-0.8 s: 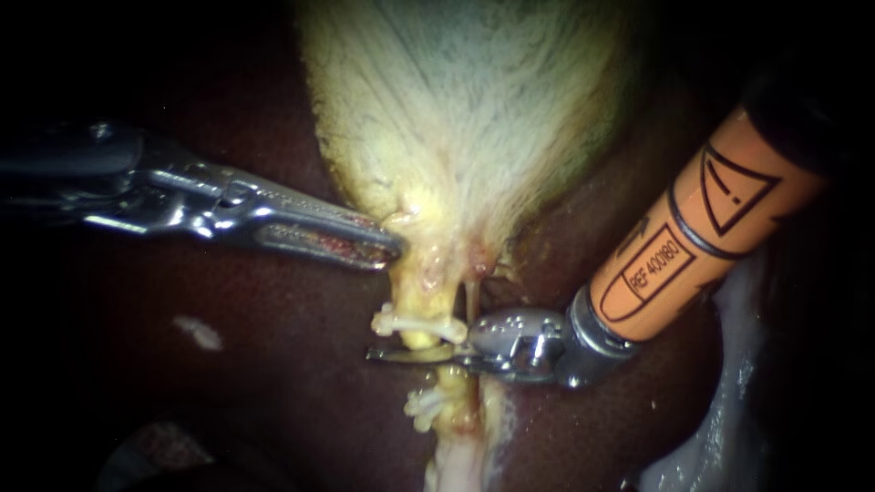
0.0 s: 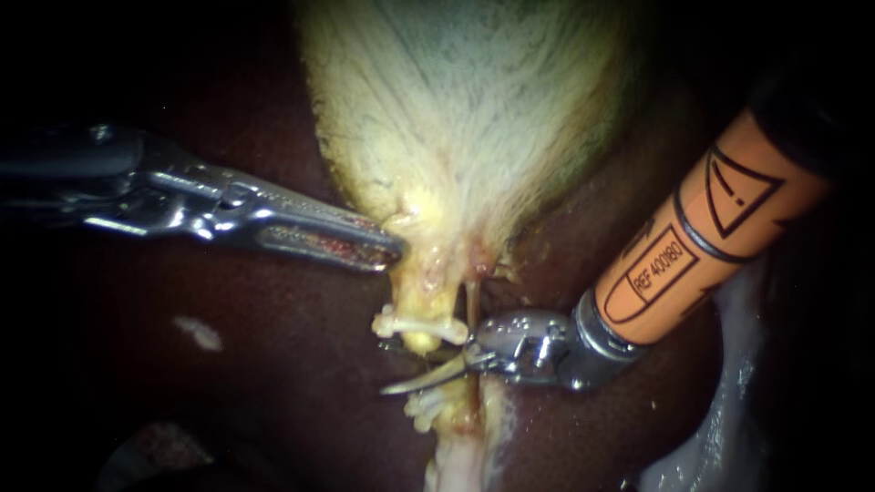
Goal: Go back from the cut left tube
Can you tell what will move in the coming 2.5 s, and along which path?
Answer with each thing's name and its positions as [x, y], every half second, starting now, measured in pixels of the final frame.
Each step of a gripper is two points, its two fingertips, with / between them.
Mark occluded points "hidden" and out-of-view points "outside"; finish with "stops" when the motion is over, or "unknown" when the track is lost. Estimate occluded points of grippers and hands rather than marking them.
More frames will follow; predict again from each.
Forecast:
yellowish tube with white clip: [422, 307] [422, 308] [422, 309] [422, 309] [438, 316] [448, 320]
left gripper: [402, 246]/[392, 267] [401, 248]/[391, 268] [401, 249]/[391, 269] [401, 249]/[391, 269] [425, 276]/[414, 296] [443, 291]/[431, 312]
right gripper: [379, 344]/[381, 392] [409, 354]/[418, 409] [465, 343]/[485, 407] [526, 301]/[546, 375] [547, 281]/[562, 359] [546, 284]/[563, 362]

